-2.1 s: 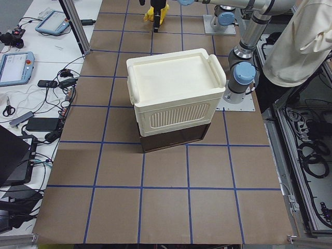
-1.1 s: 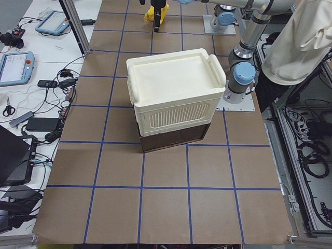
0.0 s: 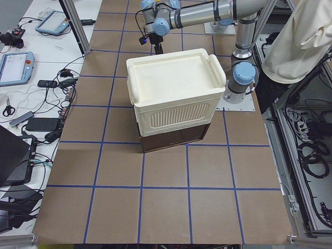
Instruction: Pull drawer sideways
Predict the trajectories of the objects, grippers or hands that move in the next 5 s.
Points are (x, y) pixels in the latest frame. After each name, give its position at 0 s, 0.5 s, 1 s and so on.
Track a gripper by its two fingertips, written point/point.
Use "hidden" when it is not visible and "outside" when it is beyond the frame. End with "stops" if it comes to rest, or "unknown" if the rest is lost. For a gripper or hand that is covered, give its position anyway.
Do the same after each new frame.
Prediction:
black robot gripper: (160, 60)/(159, 56) (160, 64)/(159, 60) (160, 68)/(159, 64) (159, 73)/(158, 68) (158, 80)/(157, 76) (157, 85)/(156, 81) (157, 88)/(156, 84) (158, 91)/(157, 87) stops

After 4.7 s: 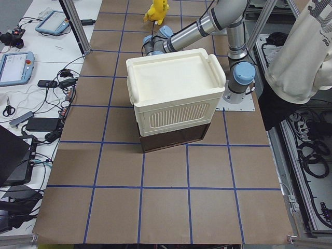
black robot gripper: (158, 92)/(157, 90) (158, 88)/(157, 86) (158, 84)/(158, 82) (159, 80)/(158, 78) (159, 77)/(159, 75) (159, 74)/(159, 71) (160, 70)/(159, 66) (160, 63)/(159, 59) (162, 50)/(161, 46) (163, 37)/(163, 33) (161, 31)/(161, 27)

